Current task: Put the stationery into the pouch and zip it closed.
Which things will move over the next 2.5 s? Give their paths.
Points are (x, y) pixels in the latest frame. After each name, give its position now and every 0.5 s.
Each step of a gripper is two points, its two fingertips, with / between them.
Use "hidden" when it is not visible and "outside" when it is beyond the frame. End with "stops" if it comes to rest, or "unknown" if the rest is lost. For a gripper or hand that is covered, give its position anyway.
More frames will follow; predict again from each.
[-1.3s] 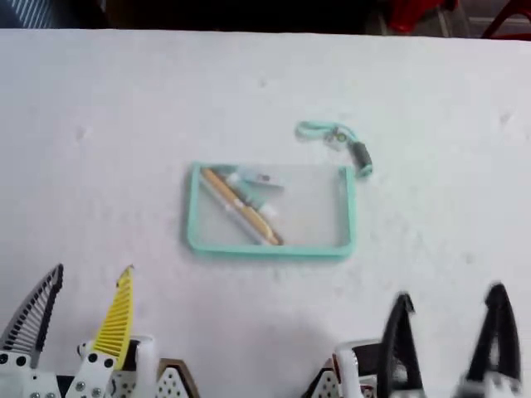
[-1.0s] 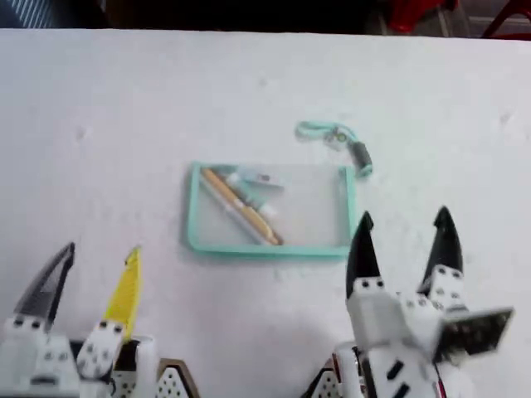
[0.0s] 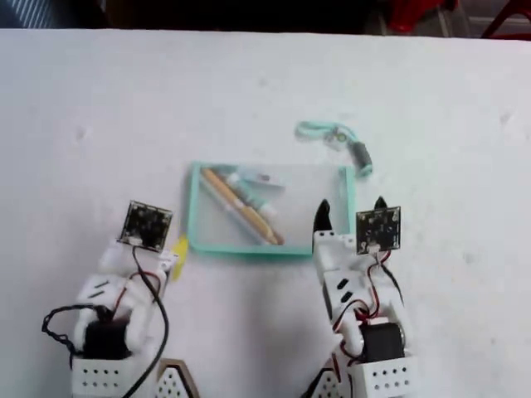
left gripper: (135, 229)/(184, 235) (138, 245)/(187, 252) (139, 263)/(188, 268) stops
right gripper: (325, 199)/(381, 197) (326, 233)/(377, 230) (331, 268)/(379, 265) (331, 273)/(379, 268) stops

